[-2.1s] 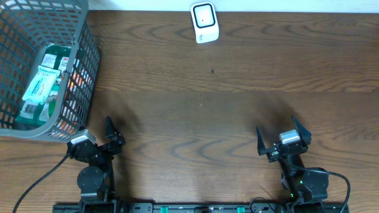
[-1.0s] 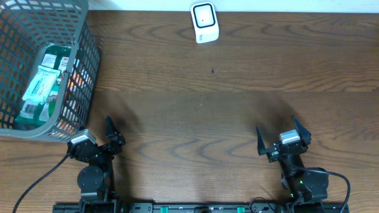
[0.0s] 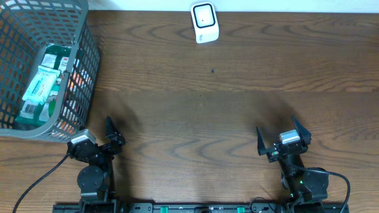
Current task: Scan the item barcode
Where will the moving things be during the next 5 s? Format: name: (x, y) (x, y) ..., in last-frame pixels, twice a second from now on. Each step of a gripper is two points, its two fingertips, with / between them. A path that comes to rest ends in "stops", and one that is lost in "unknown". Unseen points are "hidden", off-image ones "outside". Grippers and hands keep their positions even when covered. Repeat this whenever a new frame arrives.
robot's left gripper: (83, 127)/(109, 119) (84, 127)/(109, 119) (101, 123)/(126, 121) (102, 118)/(130, 119) (73, 68)/(110, 64) (42, 39)/(78, 27) (3, 73)/(25, 48) (26, 100)/(39, 73) (42, 110)/(51, 85) (54, 119)/(63, 96) (62, 120)/(68, 103)

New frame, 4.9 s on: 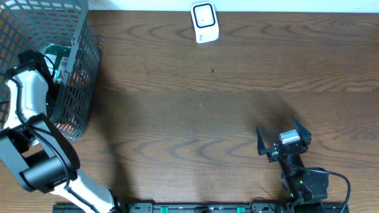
green-lidded jar with white label: hidden hidden hidden (57, 45) (184, 89) (216, 103) (216, 101) (217, 100) (215, 102) (214, 106) (214, 107)
robot's left gripper: (61, 120)/(68, 102) (52, 116)/(58, 98) (6, 83)/(19, 61) (68, 59)/(91, 45) (174, 79)/(187, 79) (196, 95)/(208, 97) (206, 85)/(220, 88) (204, 84)/(220, 86) (202, 86)/(217, 88) (192, 95)/(208, 99) (193, 95)/(209, 99)

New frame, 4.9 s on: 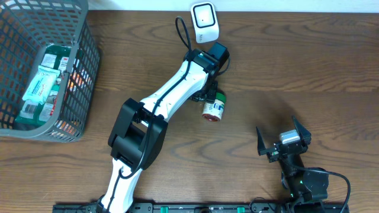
robot's left gripper: (193, 96)/(208, 99) (192, 97)/(208, 100) (195, 102)/(210, 105) (198, 104)/(213, 106) (201, 103)/(216, 106) (205, 98)/(221, 101) (204, 98)/(222, 101) (207, 101)/(225, 107) (205, 106)/(223, 111) (209, 108)/(225, 112) (210, 109)/(231, 114)

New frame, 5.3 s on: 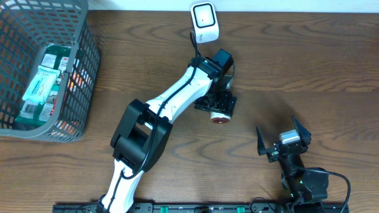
green-lidded jar with white label: (220, 109) (224, 109) (227, 110) (229, 110) (231, 111) (232, 111) (233, 111) (234, 111) (235, 112) (233, 111) (228, 109)
robot's left gripper: (213, 110)/(233, 115) (216, 109)/(236, 113) (220, 111)/(239, 114) (221, 109)/(240, 112) (224, 110)/(242, 113) (225, 111)/(243, 115) (226, 110)/(244, 114) (227, 111)/(245, 114) (227, 112)/(246, 116) (227, 112)/(247, 117) (225, 115)/(245, 120)

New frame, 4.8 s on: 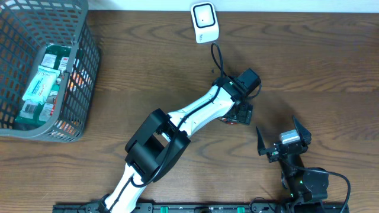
green-lidded jar with white label: (230, 110) (225, 108) hidden (200, 99) (198, 95) hidden hidden (207, 104) hidden hidden (213, 114)
robot's left gripper: (224, 115)/(247, 120) (223, 111)/(243, 116) (216, 109)/(234, 114) (191, 108)/(209, 113) (193, 104)/(210, 107) (204, 94)/(224, 97) (197, 94)/(217, 94) (205, 107)/(223, 109) (205, 111)/(227, 113) (205, 113)/(228, 115) (203, 103)/(227, 108)

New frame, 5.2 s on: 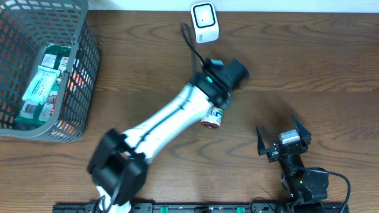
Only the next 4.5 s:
pale mint wipes packet: (41, 85) (41, 85) (41, 85) (41, 85) (41, 85) (41, 85) (41, 85) (52, 66) (62, 48) (154, 72)
robot's left gripper: (194, 91)/(220, 95) (103, 53)/(135, 45) (15, 68)/(43, 45) (3, 71)/(26, 54) (22, 79)/(44, 72) (34, 84)/(55, 82) (42, 82)/(44, 82) (25, 63)/(27, 62) (37, 35)/(38, 34) (156, 69)/(156, 69)

